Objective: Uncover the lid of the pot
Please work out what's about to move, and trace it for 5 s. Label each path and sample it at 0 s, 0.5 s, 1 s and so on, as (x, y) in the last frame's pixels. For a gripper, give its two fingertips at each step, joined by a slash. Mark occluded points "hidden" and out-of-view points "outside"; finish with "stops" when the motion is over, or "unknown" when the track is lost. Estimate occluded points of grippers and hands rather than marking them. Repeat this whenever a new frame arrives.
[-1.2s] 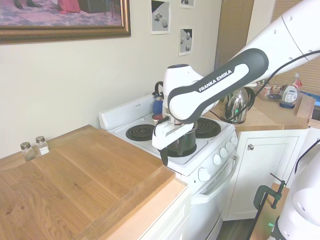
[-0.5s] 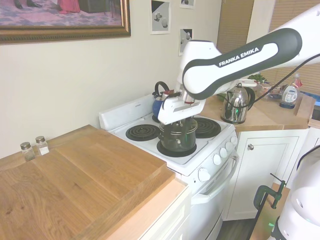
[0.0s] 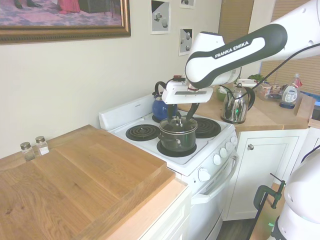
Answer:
glass pot lid: (178, 125) (178, 125) (178, 125) (178, 125) (178, 124) (178, 122) (178, 114) (161, 112) (120, 130) (102, 149) (99, 158)
robot gripper: (170, 122)/(187, 121) (170, 119)/(186, 118) (171, 118)/(185, 117) (175, 118)/(182, 118) (177, 118)/(180, 118) (178, 116)/(181, 116) (178, 107)/(181, 107) (160, 104)/(163, 104) (116, 122)/(120, 121) (97, 142)/(100, 141) (95, 152)/(98, 150)

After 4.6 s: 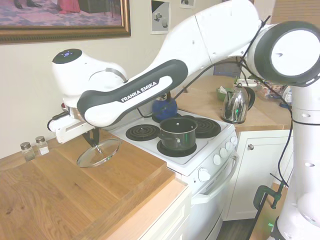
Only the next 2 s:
glass pot lid: (99, 152) (99, 159) (99, 165) (98, 169) (98, 170)
robot gripper: (94, 146)/(97, 145) (95, 153)/(98, 151) (96, 160)/(100, 158) (98, 164)/(102, 162) (96, 163)/(102, 159)

